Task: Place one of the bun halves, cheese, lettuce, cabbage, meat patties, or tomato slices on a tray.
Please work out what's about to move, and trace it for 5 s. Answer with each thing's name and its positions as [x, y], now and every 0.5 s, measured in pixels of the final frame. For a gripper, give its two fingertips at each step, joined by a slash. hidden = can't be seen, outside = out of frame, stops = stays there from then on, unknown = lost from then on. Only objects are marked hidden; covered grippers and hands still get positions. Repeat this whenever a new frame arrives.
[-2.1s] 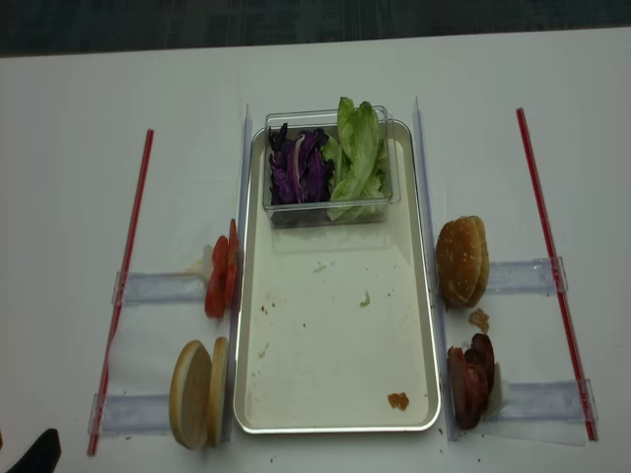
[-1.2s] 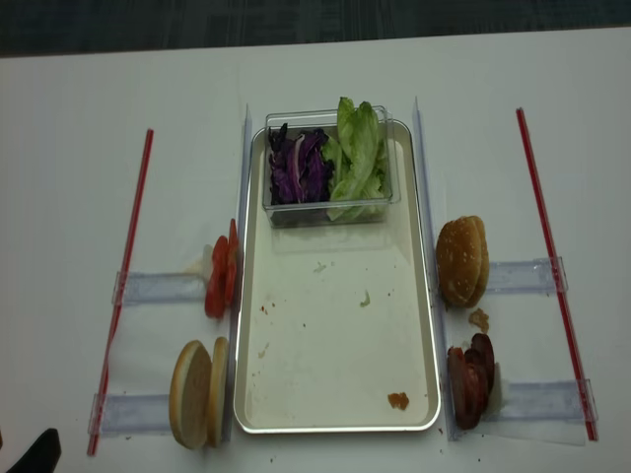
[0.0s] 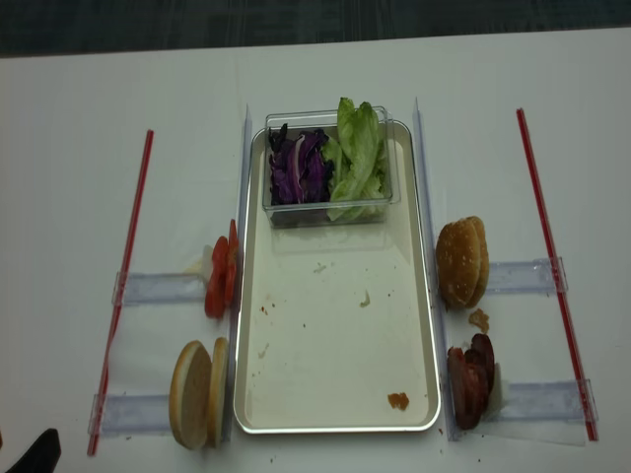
robot's left gripper: outside/[43, 413] outside/[43, 413] outside/[43, 413] outside/[43, 413] outside/[44, 421] outside/[35, 410] outside/[41, 386] [19, 383]/[63, 381] [38, 389]/[79, 387] [46, 389]/[85, 387] [77, 354]/[115, 351]

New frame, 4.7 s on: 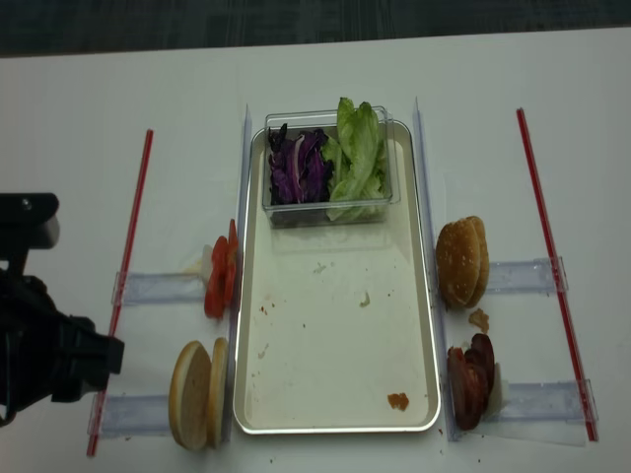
plain bottom bun half: [218, 392] [218, 392] [218, 392] [218, 392] [218, 392] [218, 392] [218, 392] [216, 387] [213, 379] [210, 371] [214, 350]
robot's left gripper: [52, 370]/[91, 367] [80, 354]/[117, 351] [134, 354]/[170, 355] [184, 372]/[220, 374] [201, 373]/[234, 376] [201, 366]/[234, 369] [204, 373]/[236, 375] [210, 370]/[222, 372] [211, 372]/[218, 373] [207, 345]/[214, 346] [208, 328]/[215, 329]

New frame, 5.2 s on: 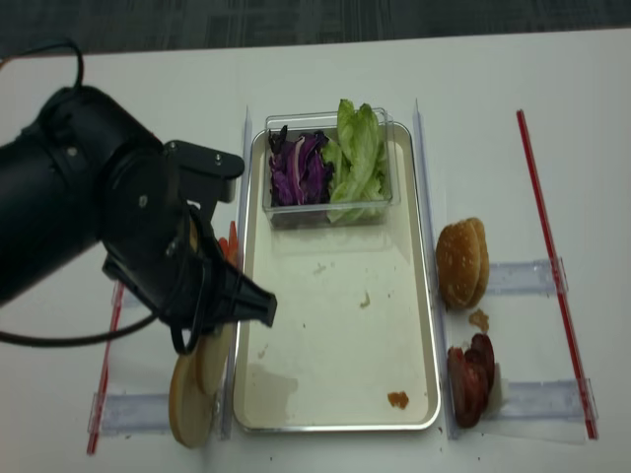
plain bottom bun half: [215, 342] [240, 328] [275, 322] [309, 317] [331, 321] [339, 325] [340, 339] [341, 350] [342, 349] [351, 356] [357, 361]
robot's left gripper: [214, 321]/[221, 322] [234, 292]/[241, 292] [279, 301]/[283, 301] [305, 290]/[308, 289] [336, 295]/[338, 294] [340, 308]/[342, 307] [339, 317]/[341, 317] [338, 330]/[340, 329] [333, 329]/[338, 327] [325, 330]/[345, 322] [322, 325]/[340, 317]

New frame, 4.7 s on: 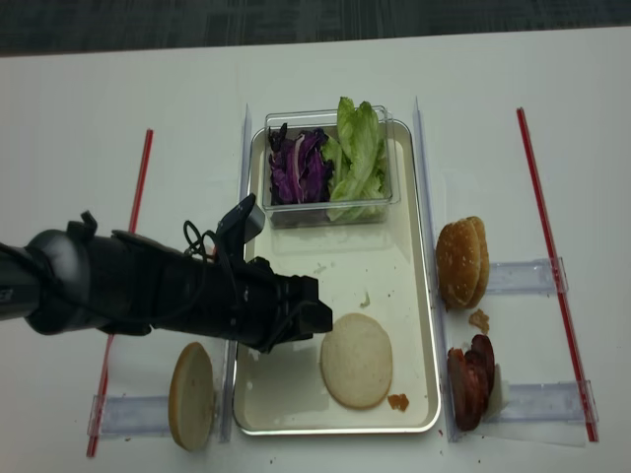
robot's left gripper: [321, 323]/[340, 315] [324, 330]/[342, 323] [322, 322]/[341, 316] [297, 308]/[319, 308] [249, 300]/[273, 304] [186, 296]/[213, 302] [172, 295]/[199, 301] [133, 281]/[160, 285] [55, 272]/[84, 270] [56, 271]/[90, 269] [33, 299]/[72, 297]

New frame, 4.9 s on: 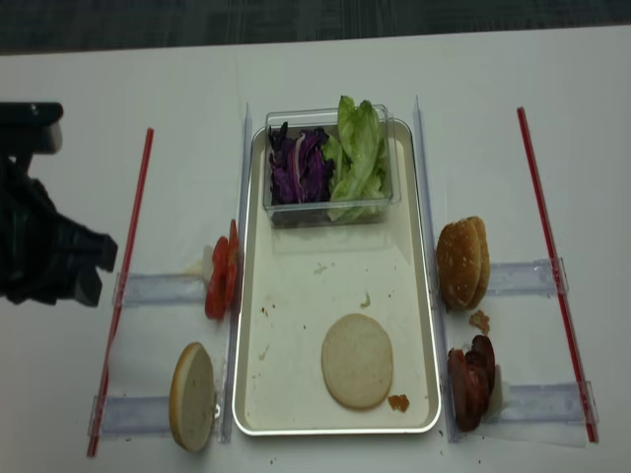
robot's left gripper: [39, 294]/[77, 292] [20, 319]/[61, 318] [13, 378]/[55, 378] [20, 420]/[61, 420] [32, 413]/[72, 413] [27, 409]/[68, 409] [17, 403]/[60, 405] [4, 402]/[49, 404] outside/[43, 407] outside/[39, 409] outside/[38, 408]

